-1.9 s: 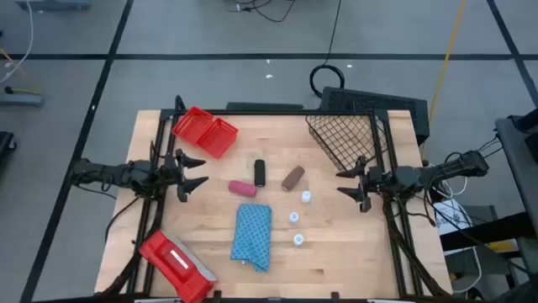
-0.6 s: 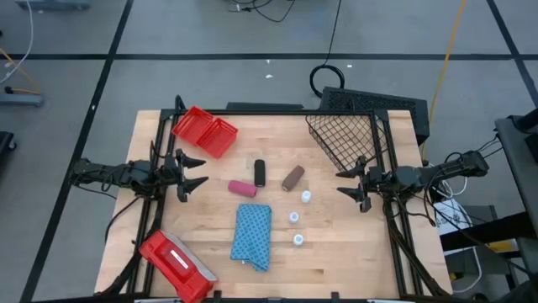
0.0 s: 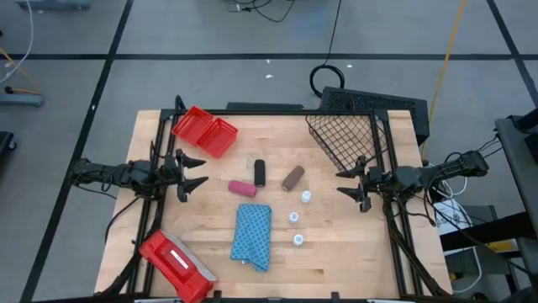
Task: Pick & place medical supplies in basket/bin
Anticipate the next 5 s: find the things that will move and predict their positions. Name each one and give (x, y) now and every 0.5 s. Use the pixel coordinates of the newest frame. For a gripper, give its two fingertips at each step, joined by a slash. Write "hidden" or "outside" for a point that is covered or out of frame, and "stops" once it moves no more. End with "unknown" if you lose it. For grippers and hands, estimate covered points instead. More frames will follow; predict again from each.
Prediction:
robot's left gripper: (207, 163)/(209, 179) (207, 163)/(209, 179) (207, 163)/(209, 179) (207, 163)/(209, 179) (207, 163)/(209, 179) (207, 163)/(209, 179) (207, 163)/(209, 179) (207, 163)/(209, 179) (206, 162)/(203, 174) (223, 178)/(222, 191) (236, 211)/(246, 221)

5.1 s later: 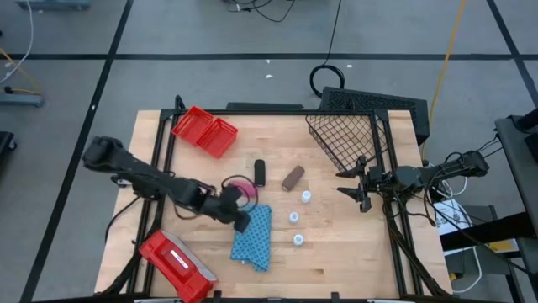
blue dotted cloth: (252, 236) (256, 237) (260, 238) (266, 239) (271, 240) (264, 238) (249, 234) (236, 231) stops
small white bottle: (293, 217) (293, 217) (296, 218) (301, 219) (307, 221) stops
robot's left gripper: (237, 216)/(249, 223) (249, 235)/(262, 237) (247, 236)/(260, 239) (236, 227)/(250, 229) (251, 235)/(264, 237) (249, 231)/(262, 237) (226, 225)/(235, 230) (231, 220)/(237, 223) (248, 231)/(257, 232) (251, 231)/(266, 239) (242, 226)/(257, 232)

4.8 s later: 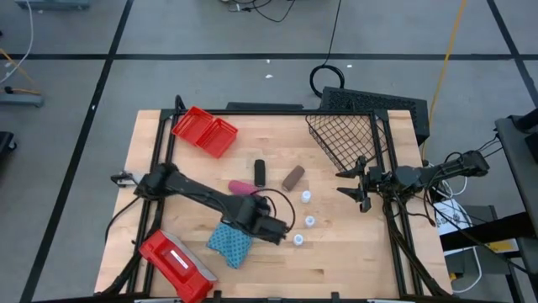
blue dotted cloth: (235, 231) (234, 231) (232, 231) (230, 230) (233, 226) (240, 219) (245, 205) (287, 224) (307, 215) (291, 192) (276, 186)
robot's left gripper: (242, 224)/(258, 230) (243, 221)/(258, 225) (242, 224)/(257, 227) (238, 226)/(252, 230) (243, 229)/(245, 230) (248, 215)/(251, 215) (253, 208)/(255, 211) (293, 238)/(294, 242) (314, 229)/(314, 232) (281, 186)/(280, 189) (265, 186)/(264, 188)
robot's right gripper: (336, 189)/(335, 176) (336, 189)/(335, 176) (336, 189)/(335, 177) (336, 189)/(335, 177) (336, 189)/(335, 177) (336, 189)/(335, 177) (336, 189)/(335, 177) (336, 189)/(335, 177) (336, 189)/(335, 177) (336, 188)/(335, 176) (337, 173)/(339, 163)

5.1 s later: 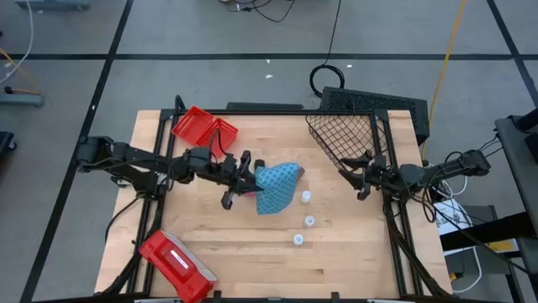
blue dotted cloth: (275, 187) (278, 196) (274, 202) (272, 204) (277, 199) (293, 181) (319, 148) (345, 116) (346, 117) (347, 119) (346, 124)
robot's left gripper: (265, 187)/(264, 189) (273, 194)/(273, 196) (273, 201)/(273, 204) (273, 202)/(273, 205) (271, 191)/(270, 201) (250, 168)/(248, 181) stops
robot's right gripper: (338, 171)/(340, 161) (319, 177)/(322, 159) (289, 203)/(285, 183) (283, 207)/(279, 190) (289, 207)/(288, 203) (314, 160)/(314, 155) (350, 119)/(352, 116) (348, 132)/(349, 128) (350, 134)/(351, 130) (349, 134)/(350, 131) (348, 143)/(349, 138)

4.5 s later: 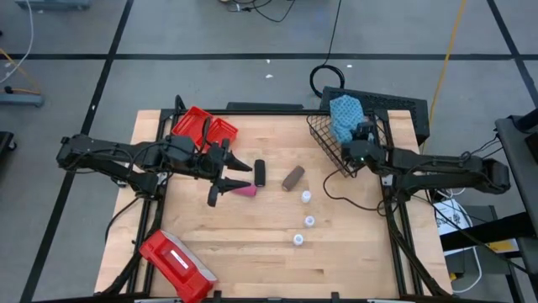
blue dotted cloth: (347, 119) (346, 124) (344, 129) (343, 134) (343, 141) (344, 144) (345, 146) stops
robot's left gripper: (254, 170)/(252, 184) (254, 169)/(252, 182) (254, 169)/(252, 182) (254, 164)/(253, 178) (254, 162)/(253, 175) (254, 162)/(253, 175) (253, 164)/(252, 177) (253, 163)/(252, 176) (254, 162)/(253, 176) (258, 164)/(258, 177) (262, 167)/(262, 180)
robot's right gripper: (349, 134)/(350, 131) (348, 143)/(349, 138) (345, 148)/(349, 138) (342, 155)/(347, 142) (344, 158)/(349, 147) (344, 152)/(350, 142) (345, 166)/(350, 158) (347, 158)/(352, 149) (326, 174)/(325, 164) (313, 214)/(312, 202) (325, 222)/(326, 214)

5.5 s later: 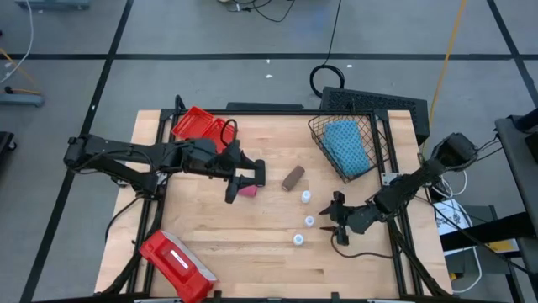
small white bottle: (309, 221) (309, 221) (309, 220) (306, 212) (300, 199) (297, 193) (296, 194) (296, 194) (296, 194) (296, 194) hidden
robot's left gripper: (263, 168)/(263, 181) (264, 167)/(264, 180) (264, 167)/(264, 179) (264, 167)/(264, 180) (283, 188)/(282, 202) (290, 186)/(290, 199) (289, 182)/(290, 195) (288, 186)/(288, 203) (292, 182)/(292, 199) (292, 184)/(292, 198) (291, 183)/(292, 192)
robot's right gripper: (319, 229)/(319, 216) (309, 228)/(309, 213) (306, 228)/(305, 216) (301, 219)/(302, 212) (290, 201)/(291, 193) (285, 194)/(286, 187) stops

